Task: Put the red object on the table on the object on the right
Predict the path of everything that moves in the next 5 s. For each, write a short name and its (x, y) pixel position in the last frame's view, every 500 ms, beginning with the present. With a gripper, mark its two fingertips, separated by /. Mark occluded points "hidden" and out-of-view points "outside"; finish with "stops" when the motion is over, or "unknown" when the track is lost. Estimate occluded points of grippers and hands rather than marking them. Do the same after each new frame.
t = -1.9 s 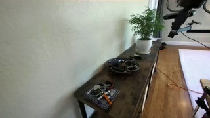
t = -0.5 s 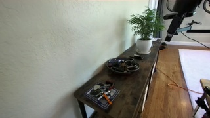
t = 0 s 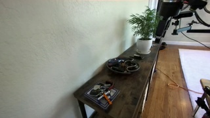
gripper: (162, 37)/(157, 42) (149, 42)/(145, 48) (136, 48)/(131, 54) (129, 51)/(123, 58) (128, 52)/(122, 58) (123, 58)/(117, 65) (118, 62)/(112, 69) (114, 66)/(107, 72) (113, 71)/(106, 78) (112, 74)/(105, 81) (113, 75)/(105, 82)

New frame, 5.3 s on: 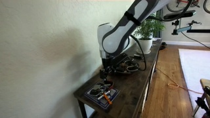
small red object: (109, 83) (111, 82) (113, 81) (115, 81) (115, 82) stops
gripper: (113, 76)/(106, 83) (115, 77)/(108, 83) (116, 77)/(110, 83) (113, 79)/(111, 81) (112, 74)/(108, 78) (112, 69)/(103, 74) (115, 72)/(104, 77) (119, 75)/(108, 79) (123, 77)/(111, 81) (125, 79)/(113, 83) (123, 82)/(116, 84)

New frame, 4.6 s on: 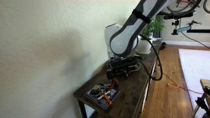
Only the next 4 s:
small red object: (115, 82) (117, 81) (117, 80) (116, 73) (115, 66) (118, 63) (121, 61) (121, 62) (119, 66)
gripper: (125, 79)/(114, 83) (122, 82)/(116, 84) (121, 82)/(116, 84) (118, 77)/(113, 78) (118, 68)/(113, 69) (121, 63)/(116, 64) (124, 61)/(119, 62) (124, 64)/(119, 65) (122, 63)/(116, 64)

